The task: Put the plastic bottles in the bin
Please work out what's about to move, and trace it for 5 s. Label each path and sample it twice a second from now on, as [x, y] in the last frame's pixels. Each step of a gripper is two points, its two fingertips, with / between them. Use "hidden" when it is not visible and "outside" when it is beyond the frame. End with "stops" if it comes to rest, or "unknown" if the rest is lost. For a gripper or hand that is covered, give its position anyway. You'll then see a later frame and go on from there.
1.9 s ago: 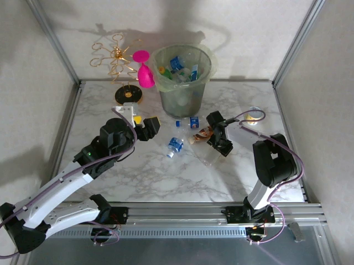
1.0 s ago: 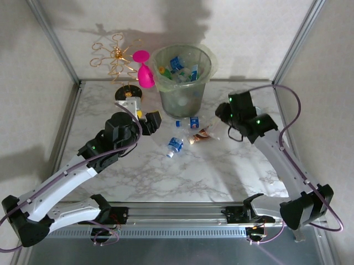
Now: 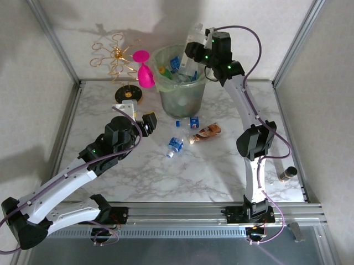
clear plastic bottle: [191, 51] [179, 59] [174, 65] [175, 67] [175, 67] [175, 67] [175, 67] [175, 67] [175, 67] hidden hidden
blue-label water bottle with white cap: [177, 142] [177, 142] [177, 142] [177, 142] [177, 142] [177, 142] [177, 143] [177, 143] [179, 131] [182, 99] [185, 68]
robot's left gripper: [136, 113]/[152, 112] [136, 113]/[152, 112] [136, 113]/[152, 112] [136, 113]/[152, 112] [145, 116]/[162, 117] [162, 130]/[179, 134] [170, 138]/[185, 142] [173, 141]/[184, 144] [171, 141]/[181, 144] [168, 123]/[179, 125] [178, 65]/[191, 66]
robot's right gripper: [187, 48]/[195, 50] [170, 62]/[177, 63] [167, 62]/[180, 64] [174, 54]/[182, 55] [195, 67]/[207, 69] [204, 99]/[218, 100] [212, 105]/[226, 105] [212, 108]/[226, 108] [212, 108]/[227, 108] [219, 106]/[235, 107] [217, 108]/[232, 109]

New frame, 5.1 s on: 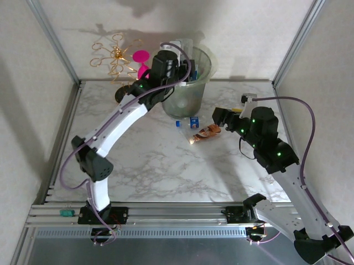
blue-label water bottle with white cap: [185, 61] [189, 58] [189, 63] [189, 72] stops
robot's left gripper: [179, 61]/[191, 62] [183, 53]/[195, 53] [184, 62]/[196, 59] [179, 60]/[194, 55] [192, 44]/[201, 42] [192, 61]/[200, 59] [190, 56]/[199, 54] [164, 93]/[174, 91] [149, 111]/[160, 111] stops
robot's right gripper: [216, 109]/[231, 110] [217, 115]/[232, 116] [216, 116]/[231, 117] [215, 116]/[230, 117] [215, 116]/[229, 117] [215, 117]/[229, 119] [212, 116]/[226, 118] [210, 117]/[222, 123] [204, 124]/[214, 134] [205, 129]/[213, 140] [207, 130]/[214, 139]

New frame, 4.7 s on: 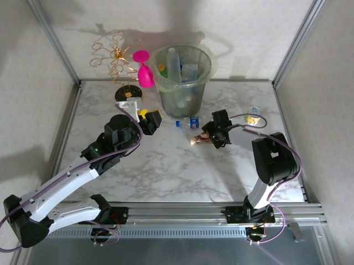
brown coffee bottle: [206, 136] [210, 126] [214, 116] [207, 59] [181, 57] [165, 61] [164, 69] [162, 66] [163, 68] [164, 70] [164, 71]
robot's left gripper: [147, 110]/[158, 110] [148, 110]/[159, 111] [133, 110]/[145, 109] [125, 115]/[137, 114] [123, 114]/[135, 113] [123, 114]/[136, 113] [124, 114]/[136, 113] [124, 114]/[136, 113] [127, 115]/[139, 114] [132, 115]/[144, 114] [160, 123]/[178, 127]
robot's right gripper: [206, 130]/[214, 141] [209, 130]/[215, 139] [217, 109]/[224, 116] [205, 53]/[215, 57] [177, 53]/[187, 52] [159, 63]/[174, 60] [162, 55]/[174, 52] [163, 57]/[172, 55] [165, 61]/[175, 59] [188, 76]/[201, 76] [209, 112]/[220, 116]

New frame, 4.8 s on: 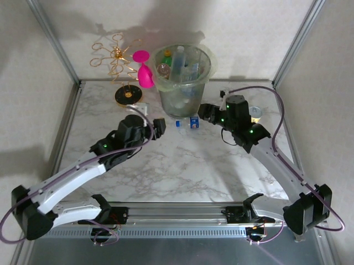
brown coffee bottle: [164, 71] [164, 71] [164, 71] [164, 71] [164, 71] [164, 71] [164, 71] [163, 69] [162, 67] [160, 65] hidden
Pepsi bottle with blue cap: [191, 123] hidden hidden hidden [197, 125] [196, 124] [197, 115] hidden hidden hidden hidden
robot's left gripper: [146, 118]/[162, 119] [176, 124]/[193, 131] [185, 119]/[200, 129] [187, 117]/[201, 127] [190, 123]/[200, 130] [189, 126]/[198, 131] [190, 117]/[199, 123] [188, 67]/[200, 70] [178, 66]/[189, 68] [172, 62]/[190, 64] [169, 53]/[181, 53]
robot's right gripper: [201, 108]/[212, 110] [217, 114]/[228, 121] [226, 113]/[238, 122] [224, 115]/[236, 123] [224, 116]/[236, 124] [226, 116]/[238, 125] stops

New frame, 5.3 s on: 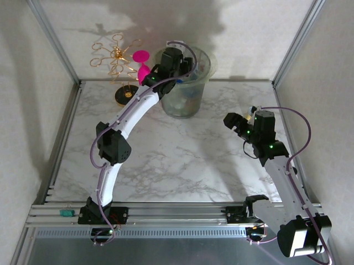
robot's left gripper: [177, 59]/[189, 60] [182, 66]/[194, 67] [183, 54]/[200, 57] [135, 75]/[159, 75] [114, 111]/[138, 112] [93, 128]/[113, 121] [97, 130]/[116, 125] [101, 129]/[119, 125] stops
robot's right gripper: [227, 118]/[239, 126] [227, 118]/[239, 126] [227, 116]/[239, 124] [243, 107]/[259, 116] [242, 106]/[259, 114] [224, 105]/[244, 106] [238, 119]/[257, 122] [237, 128]/[256, 131] stops

